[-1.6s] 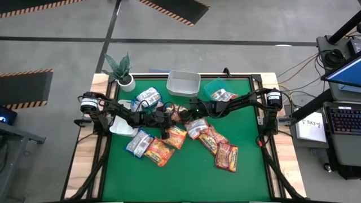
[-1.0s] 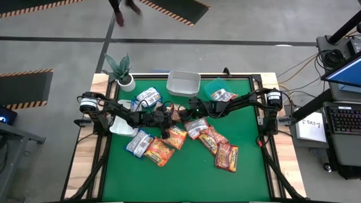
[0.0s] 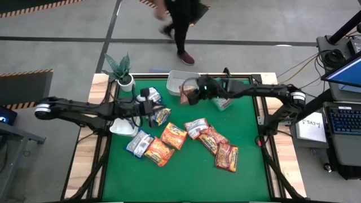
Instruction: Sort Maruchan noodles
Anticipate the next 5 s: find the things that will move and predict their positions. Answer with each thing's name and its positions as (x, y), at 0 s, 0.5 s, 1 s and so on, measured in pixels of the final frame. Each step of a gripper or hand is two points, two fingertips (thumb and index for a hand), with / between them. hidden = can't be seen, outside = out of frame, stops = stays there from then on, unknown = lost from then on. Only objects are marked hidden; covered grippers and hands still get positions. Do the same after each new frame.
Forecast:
brown noodle packet: (187, 95) (190, 89) (192, 84) (193, 86) (193, 86) (193, 86) hidden (193, 86) stops
human hand: (164, 17)/(160, 20) (224, 30)/(219, 33) (274, 39)/(269, 42) (285, 33)/(280, 36) (292, 29)/(287, 33) (292, 28)/(288, 32) (293, 30)/(289, 33) (295, 31)/(291, 35) (298, 32)/(294, 34) outside outside
robot's left gripper: (166, 105)/(166, 105) (164, 101)/(164, 101) (164, 101)/(164, 101) (164, 101)/(164, 101) (164, 101)/(164, 101) (164, 101)/(164, 101) (164, 102)/(164, 102) (164, 102)/(164, 102) (164, 101)/(164, 101) (163, 98)/(163, 98) (161, 99)/(163, 102)
robot's right gripper: (192, 93)/(193, 92) (198, 78)/(200, 77) (195, 80)/(196, 80) (195, 82)/(197, 81) (195, 81)/(198, 79) (195, 76)/(199, 74) (193, 85)/(196, 82) (189, 103)/(191, 100) (192, 114)/(193, 111) (201, 107)/(201, 105) (206, 102)/(207, 100)

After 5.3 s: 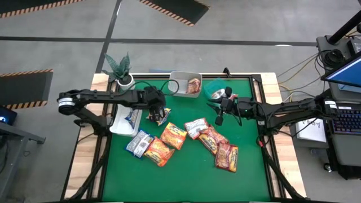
blue and white noodle packet: hidden (150, 99) (150, 100) (154, 105) (158, 110) (166, 115) (174, 120) (173, 123) (173, 125) (176, 122) (182, 116)
blue and yellow noodle packet: (159, 115) (159, 115) (159, 117) (159, 120) (159, 123) (160, 125) stops
robot's left gripper: (159, 101)/(160, 107) (154, 94)/(156, 99) (154, 96)/(157, 103) (154, 97)/(156, 101) (161, 106)/(161, 107) (174, 113)/(174, 113) (177, 118)/(177, 118) (178, 122)/(178, 122) (178, 122)/(178, 122) (178, 113)/(176, 119) (177, 108)/(178, 119)
robot's right gripper: (206, 103)/(207, 101) (206, 103)/(207, 101) (206, 103)/(207, 101) (206, 103)/(207, 101) (206, 103)/(207, 101) (206, 102)/(207, 100) (196, 116)/(196, 111) (183, 123)/(183, 115) (175, 127)/(174, 122) (181, 122)/(181, 122) (186, 116)/(186, 116)

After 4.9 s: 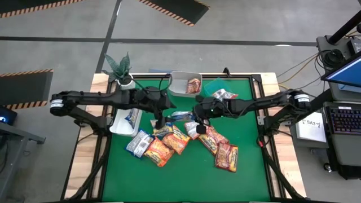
blue and white noodle packet: (182, 116) (182, 116) (178, 114) (171, 111) (156, 108) (136, 104) (129, 104) (130, 106) (132, 108) stops
robot's left gripper: (176, 108)/(176, 120) (181, 111)/(182, 121) (181, 116)/(181, 117) (176, 116)/(176, 116) (128, 97)/(129, 98) (120, 104)/(121, 104) (127, 111)/(128, 111) (129, 114)/(131, 114) (131, 108)/(137, 110) (157, 111)/(160, 117) (165, 127)/(164, 134)
robot's right gripper: (186, 117)/(186, 116) (186, 116)/(186, 116) (185, 117)/(186, 114) (191, 117)/(191, 108) (192, 112)/(193, 103) (192, 109)/(194, 99) (192, 109)/(194, 99) (192, 109)/(194, 99) (193, 109)/(194, 99) (196, 127)/(198, 121) (202, 129)/(207, 125)

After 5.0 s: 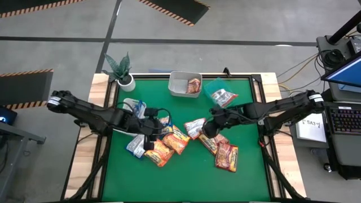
red and white noodle packet: (197, 128) (196, 128) (196, 128) (194, 122) stops
robot's left gripper: (165, 127)/(164, 134) (171, 124)/(170, 130) (173, 116)/(173, 122) (174, 109)/(175, 115) (177, 107)/(177, 114) (181, 111)/(181, 118) (188, 117)/(188, 120) (191, 117)/(191, 118) (186, 123)/(186, 124) stops
robot's right gripper: (202, 129)/(207, 125) (204, 133)/(206, 125) (197, 130)/(197, 123) (195, 120)/(195, 120) (194, 115)/(194, 115) (205, 122)/(205, 122) (207, 124)/(212, 121) (201, 121)/(209, 120) (195, 121)/(202, 120) (188, 123)/(194, 121) (191, 122)/(192, 122)

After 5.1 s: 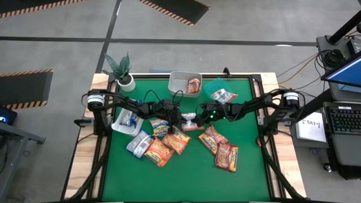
red and white noodle packet: (192, 122) (190, 113) (210, 97) (217, 96) (222, 95) stops
dark red and yellow noodle packet: (213, 139) (213, 139) (213, 139) (213, 139) (213, 139) (213, 139) (213, 139) (213, 139) (213, 139) (209, 138) (204, 125)
robot's left gripper: (186, 121)/(186, 122) (183, 110)/(182, 112) (176, 97)/(176, 99) (176, 96)/(176, 97) (176, 96)/(176, 98) stops
robot's right gripper: (191, 121)/(192, 121) (193, 112)/(193, 111) (216, 92)/(216, 91) (222, 93)/(223, 92) (219, 98)/(219, 97) (217, 99)/(218, 98) (218, 98)/(222, 95) (211, 96)/(215, 93) (204, 131)/(205, 128) (212, 142)/(212, 142) (199, 117)/(199, 117)

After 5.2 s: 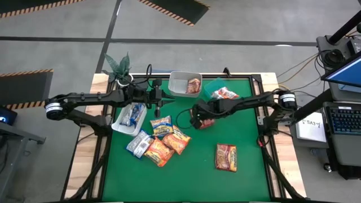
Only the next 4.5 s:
dark red and yellow noodle packet: (202, 117) (202, 116) (201, 114) (203, 112) (204, 110) stops
robot's right gripper: (199, 113)/(199, 113) (200, 125)/(200, 125) (194, 125)/(195, 125) (193, 111)/(193, 111) (194, 110)/(194, 110) (194, 110)/(194, 110) (193, 111)/(193, 111) (194, 117)/(194, 117) (202, 110)/(202, 110) (199, 116)/(199, 116)

